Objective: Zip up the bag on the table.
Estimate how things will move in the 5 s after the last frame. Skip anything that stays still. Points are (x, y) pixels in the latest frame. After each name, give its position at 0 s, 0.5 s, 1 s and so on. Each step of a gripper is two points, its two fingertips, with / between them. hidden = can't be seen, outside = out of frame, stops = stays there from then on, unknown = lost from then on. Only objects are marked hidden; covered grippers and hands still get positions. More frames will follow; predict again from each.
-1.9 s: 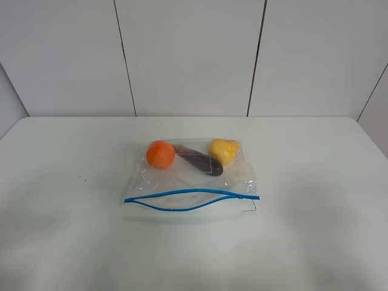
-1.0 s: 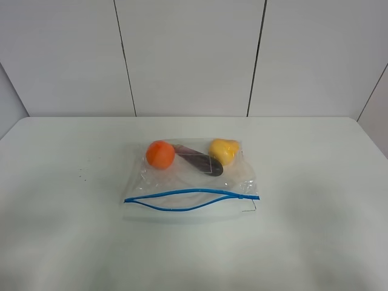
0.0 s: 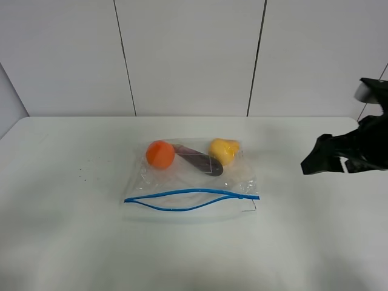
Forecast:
clear zip bag with blue zipper and produce inside: (192, 174) (192, 174) (192, 174) (192, 174) (191, 174) (191, 172) (190, 171) (190, 166) (190, 162) (192, 158) (193, 157)
right gripper: (303, 170)/(347, 168) (265, 176)/(294, 180) (261, 176)/(282, 184) (256, 175)/(269, 189) (247, 177)/(257, 191) (244, 180)/(252, 190) (241, 183)/(247, 189) (242, 177)/(247, 182) (244, 171)/(247, 176) (246, 165)/(248, 170) (246, 164)/(249, 169)

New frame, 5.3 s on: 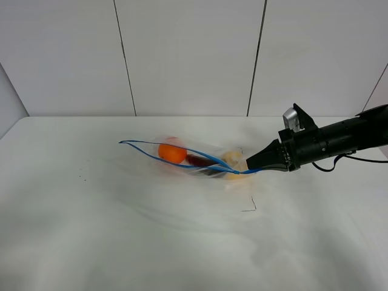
left gripper: outside outside outside (93, 93)/(120, 143) (188, 128)/(194, 187) (218, 147)/(224, 201) (234, 159)/(236, 203) (241, 163)/(241, 196) (241, 168)/(241, 190) (241, 173)/(241, 186) (240, 177)/(240, 181)
right gripper: (247, 164)/(249, 168) (247, 166)/(250, 170) (248, 167)/(250, 172) (249, 170)/(251, 175) stops

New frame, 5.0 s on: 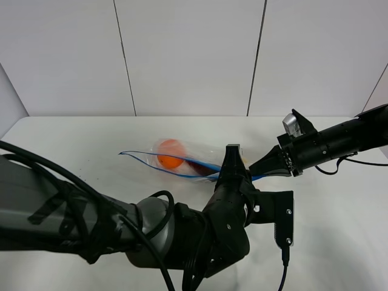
left gripper: (240, 177)/(240, 181) (242, 178)/(242, 181) (239, 177)/(239, 179) (239, 177)/(239, 180) (239, 178)/(239, 180) (238, 177)/(238, 179) (232, 173)/(232, 175) (214, 175)/(214, 177) (186, 173)/(186, 175) (158, 165)/(158, 167) (149, 161)/(149, 163)

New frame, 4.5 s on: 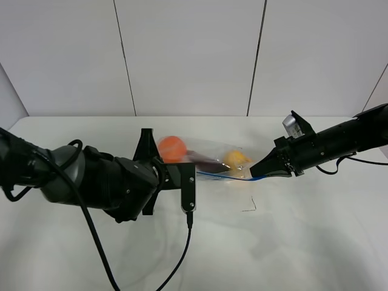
left gripper: (158, 165)/(158, 167) (149, 161)/(149, 164) (140, 157)/(140, 160) (132, 152)/(134, 161) (126, 145)/(132, 170) (119, 139)/(131, 176) (110, 134)/(128, 171) (86, 132)/(114, 161) (28, 144)/(75, 160) (0, 160)/(47, 167) (0, 158)/(50, 164)

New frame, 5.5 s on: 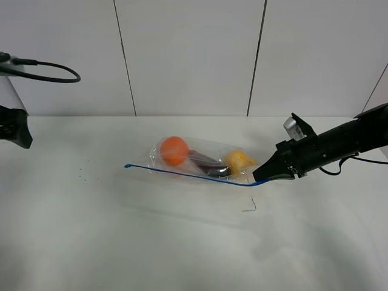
clear zip bag with blue zipper and produce inside: (198, 162) (198, 162) (198, 162) (198, 162) (198, 162) (198, 162) (198, 162) (198, 162) (198, 164) (199, 175) (199, 178)
right gripper: (253, 176)/(256, 181) (253, 176)/(256, 181) (253, 176)/(256, 181) (253, 176)/(256, 181) (253, 176)/(256, 181) (253, 176)/(256, 181) (253, 176)/(256, 181) (253, 176)/(256, 181) (252, 175)/(257, 181) (248, 173)/(263, 182) (267, 175)/(292, 181)

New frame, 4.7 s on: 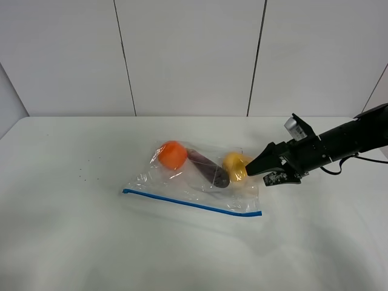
right gripper: (247, 172)/(265, 182) (279, 176)/(308, 181) (310, 181)/(350, 180) (335, 184)/(383, 179) (329, 181)/(376, 176) (324, 178)/(369, 174) (345, 170)/(375, 167) (372, 162)/(384, 158) outside outside outside

